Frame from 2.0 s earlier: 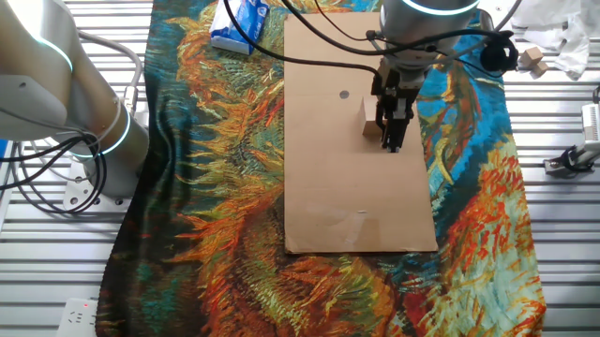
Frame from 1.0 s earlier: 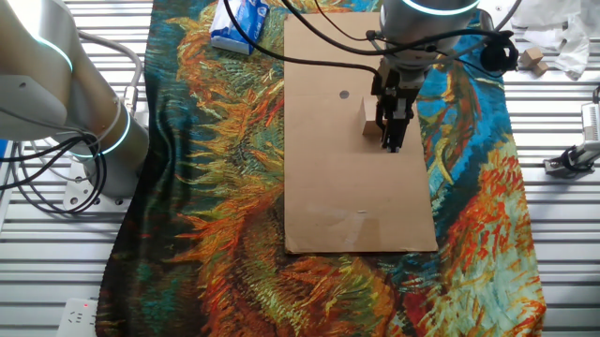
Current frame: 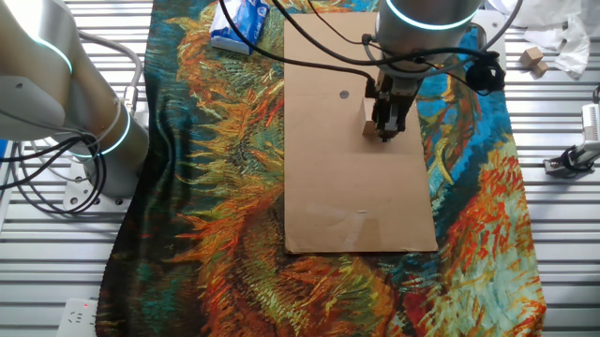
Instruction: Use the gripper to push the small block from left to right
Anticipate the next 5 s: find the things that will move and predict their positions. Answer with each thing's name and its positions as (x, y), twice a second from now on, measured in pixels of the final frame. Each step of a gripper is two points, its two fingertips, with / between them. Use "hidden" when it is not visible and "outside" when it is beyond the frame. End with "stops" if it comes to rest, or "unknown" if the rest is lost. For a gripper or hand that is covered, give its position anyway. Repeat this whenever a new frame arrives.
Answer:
gripper: (382, 108)/(381, 136) (382, 121)/(382, 124) (382, 122)/(382, 122) (381, 122)/(381, 122) (381, 122)/(381, 122) (381, 122)/(381, 122) (381, 122)/(381, 122) (381, 122)/(381, 122) (382, 120)/(382, 120) (381, 120)/(381, 120) (376, 130)/(376, 130)

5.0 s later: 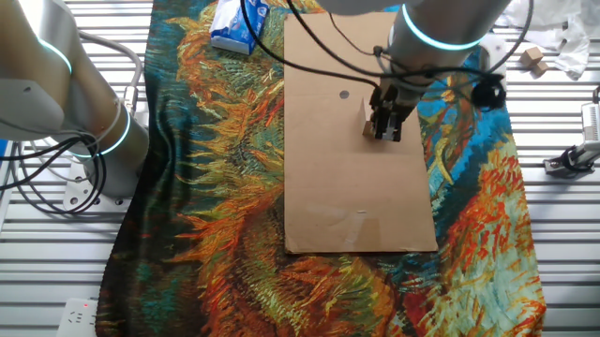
gripper: (376, 129)/(376, 129) (374, 133)/(374, 133) (373, 136)/(373, 136) (376, 136)/(376, 136) (380, 138)/(380, 138) (386, 139)/(386, 139) (388, 139)/(388, 139) (393, 140)/(393, 140) (391, 132)/(391, 132) stops

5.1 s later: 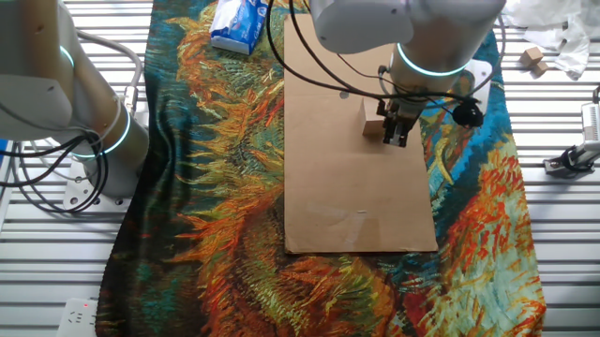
wooden block: (376, 116) (375, 115) (374, 112) (373, 110) (373, 110) (371, 108) stops
gripper: (390, 134)/(390, 134) (391, 128)/(391, 128) (394, 115)/(394, 115) (386, 121)/(386, 121) (379, 125)/(379, 125) (379, 121)/(379, 121) (378, 116)/(378, 116) (381, 117)/(381, 117) (382, 120)/(382, 120) stops

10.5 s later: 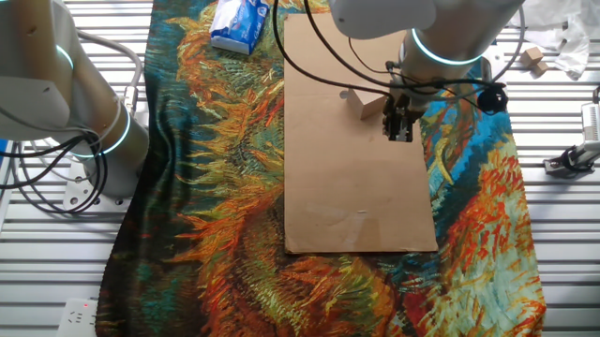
gripper: (387, 131)/(387, 131) (387, 130)/(387, 130) (391, 122)/(391, 122) (395, 111)/(395, 111) (397, 108)/(397, 108) stops

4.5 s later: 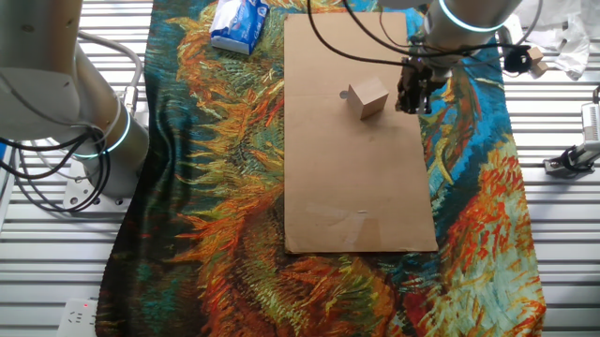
gripper: (399, 107)/(399, 107) (398, 108)/(398, 108) (398, 107)/(398, 107) (391, 104)/(391, 104) (385, 101)/(385, 101) (389, 98)/(389, 98) (390, 97)/(390, 97) (398, 102)/(398, 102) (415, 109)/(415, 109) (433, 108)/(433, 108) (429, 109)/(429, 109)

